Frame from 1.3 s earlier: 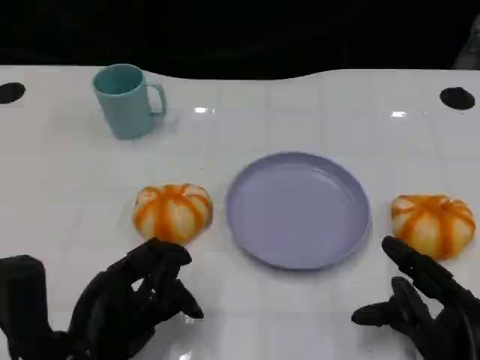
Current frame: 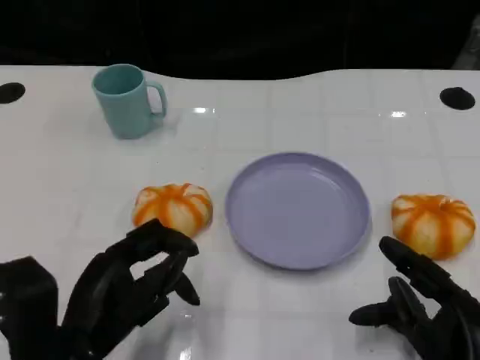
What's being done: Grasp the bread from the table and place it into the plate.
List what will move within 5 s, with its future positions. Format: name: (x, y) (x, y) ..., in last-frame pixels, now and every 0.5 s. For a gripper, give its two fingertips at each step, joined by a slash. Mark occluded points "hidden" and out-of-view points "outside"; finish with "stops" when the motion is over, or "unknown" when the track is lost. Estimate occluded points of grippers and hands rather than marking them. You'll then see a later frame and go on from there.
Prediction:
orange striped bread bun: (173, 214) (173, 214) (173, 214) (173, 214) (173, 214) (173, 204) (173, 190) (192, 151) (264, 164) (297, 178) (297, 188)
left gripper: (183, 254)/(197, 251) (174, 257)/(198, 211) (165, 259)/(199, 171) (158, 245)/(191, 169) (157, 235)/(185, 187) (161, 226)/(181, 180) (163, 212)/(177, 169) (181, 173)/(193, 131) (248, 188)/(268, 142) (281, 202)/(301, 157) (281, 207)/(305, 163)

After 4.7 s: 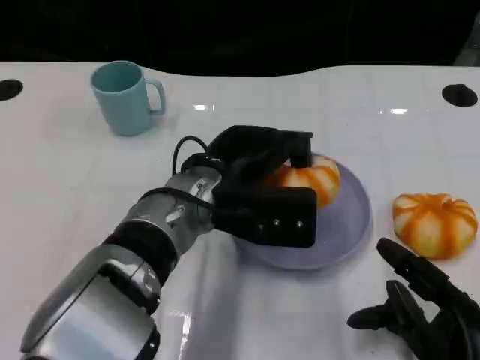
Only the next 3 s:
orange striped bread bun: (299, 184) (296, 190) (289, 218) (287, 229) stops
left gripper: (284, 208)/(304, 165) (278, 207)/(306, 162) (282, 185)/(304, 149) (244, 166)/(260, 148) (194, 179)/(210, 177) (173, 224)/(188, 227) (170, 250)/(185, 255)

